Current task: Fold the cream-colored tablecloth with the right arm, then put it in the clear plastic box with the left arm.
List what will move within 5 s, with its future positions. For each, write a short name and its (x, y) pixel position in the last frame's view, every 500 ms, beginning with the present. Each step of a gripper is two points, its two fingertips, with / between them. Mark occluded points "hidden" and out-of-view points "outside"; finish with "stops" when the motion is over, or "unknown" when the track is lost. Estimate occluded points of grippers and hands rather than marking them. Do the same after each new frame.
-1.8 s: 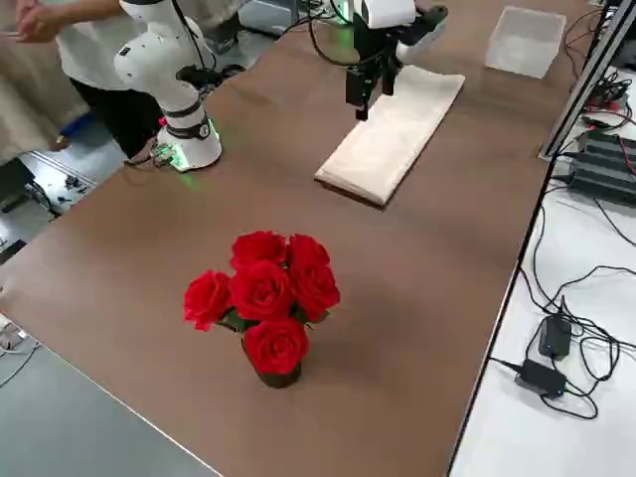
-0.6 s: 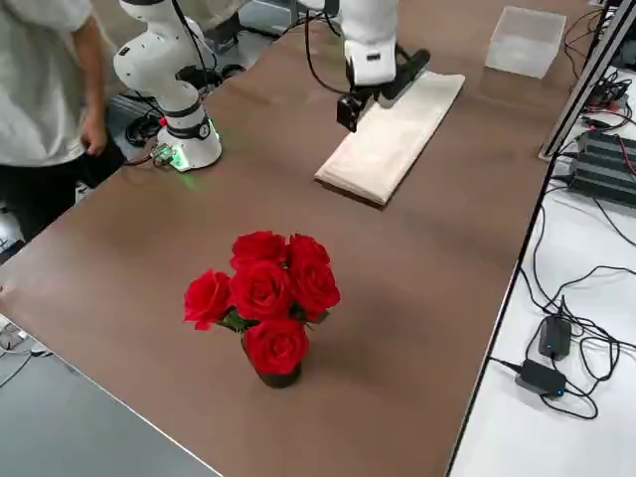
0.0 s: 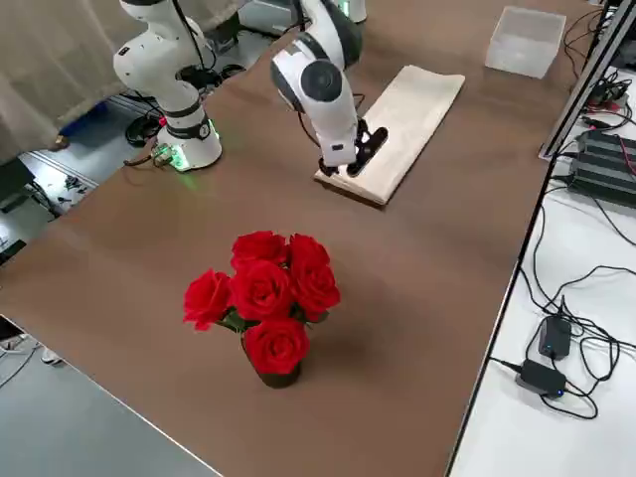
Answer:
cream-colored tablecloth: (392, 133) (392, 133) (392, 133) (392, 133) (392, 133) (395, 132) (399, 129) (402, 124) (403, 120) (405, 114) (408, 102)
left gripper: (331, 177)/(350, 159) (336, 186)/(352, 169) (340, 195)/(353, 179) (345, 201)/(355, 188) (351, 199)/(356, 192) (359, 195)/(362, 191) (368, 185)/(371, 182) (376, 163)/(379, 160) (391, 129)/(394, 126) (405, 98)/(408, 95) (415, 78)/(418, 75)

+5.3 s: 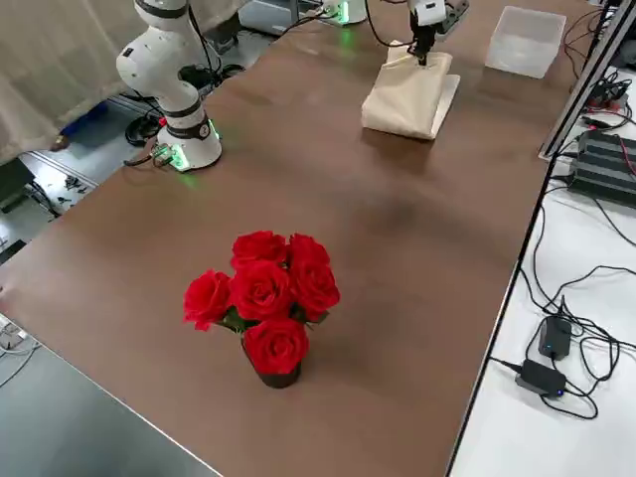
left gripper: (421, 66)/(424, 63) (428, 56)/(431, 53) (433, 49)/(436, 46) (431, 54)/(434, 51) (427, 57)/(430, 54) (423, 57)/(426, 54) (420, 55)/(424, 51) (419, 53)/(424, 47) (419, 54)/(430, 38) (424, 69)/(438, 49) (430, 87)/(447, 66)

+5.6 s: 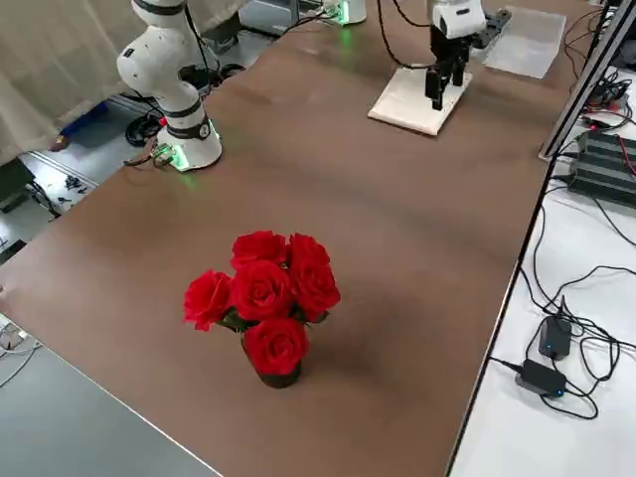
cream-colored tablecloth: (420, 98) (420, 98) (420, 98) (420, 98) (420, 98) (420, 96) (420, 88) (424, 73) (426, 61) (427, 59) (423, 64)
left gripper: (437, 109)/(457, 85) (405, 118)/(426, 95) (373, 128)/(396, 104) (361, 131)/(383, 108) (361, 132)/(383, 108) (366, 129)/(386, 104) (373, 121)/(392, 97) (372, 122)/(392, 97) (369, 123)/(391, 98) (361, 128)/(386, 101) (356, 132)/(380, 104)
right gripper: outside outside (448, 79)/(455, 64) (448, 80)/(455, 66) (449, 84)/(454, 71) (449, 80)/(453, 70) (448, 64)/(451, 60) (452, 47)/(455, 43) (454, 33)/(457, 29) (451, 37)/(454, 33) (440, 55)/(443, 51)

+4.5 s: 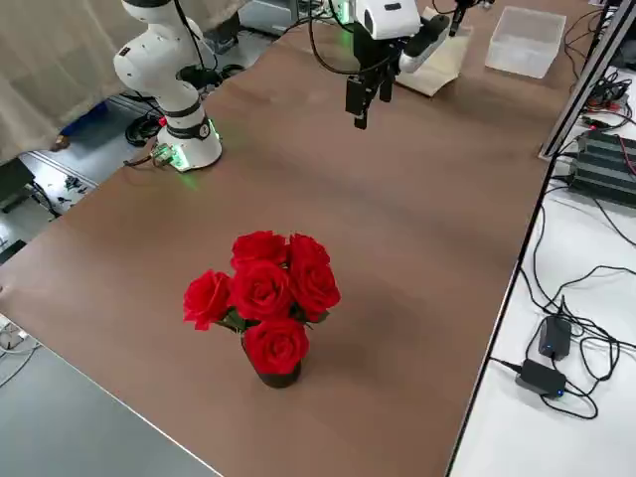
cream-colored tablecloth: (427, 59) (423, 64) (421, 68) (420, 72) stops
right gripper: (451, 37)/(454, 33) (440, 55)/(443, 51) (436, 66)/(439, 62) (435, 74)/(439, 68) (438, 74)/(442, 67) (446, 63)/(453, 53) (455, 53)/(463, 39) (452, 57)/(459, 43) (448, 61)/(455, 48) (446, 65)/(452, 52) (447, 67)/(453, 55)

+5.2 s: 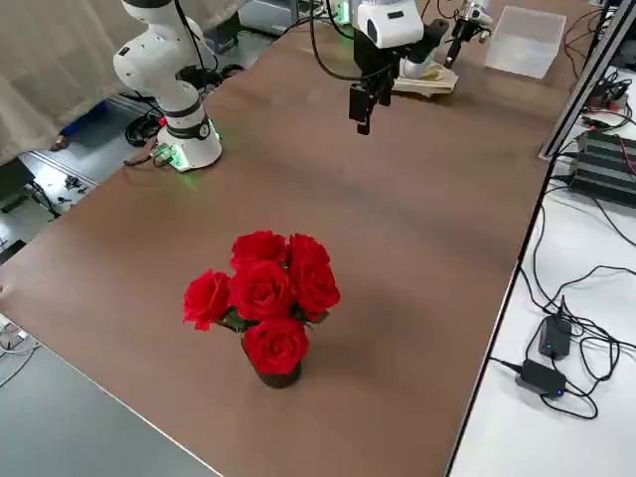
cream-colored tablecloth: (420, 77) (421, 78) (421, 80) (420, 80) (419, 81) (417, 81) (414, 81) (419, 76) (430, 57) (443, 30) (457, 2)
right gripper: (447, 69)/(453, 56) (447, 75)/(453, 62) (446, 79)/(451, 65) (442, 76)/(447, 65) (438, 74)/(444, 65) (436, 75)/(441, 68) (435, 76)/(439, 71) (439, 66)/(443, 62) outside outside outside

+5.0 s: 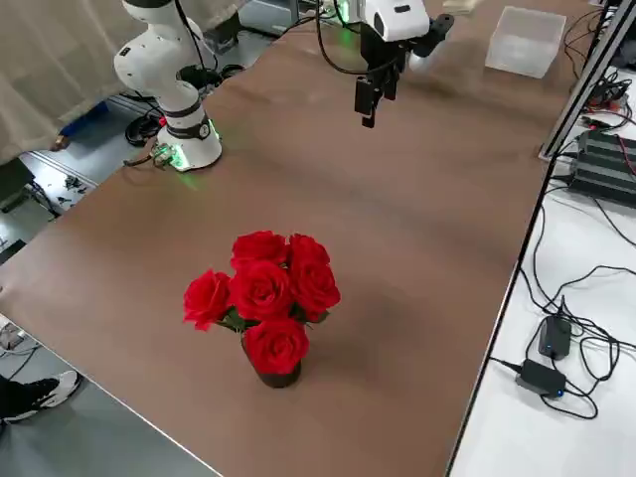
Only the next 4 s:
cream-colored tablecloth: (457, 2) (487, 1) (500, 8) (514, 15) (522, 21) (529, 25) (532, 28) stops
right gripper: outside outside outside (537, 7)/(541, 3) (542, 11)/(546, 6) (549, 15)/(552, 10) outside outside outside

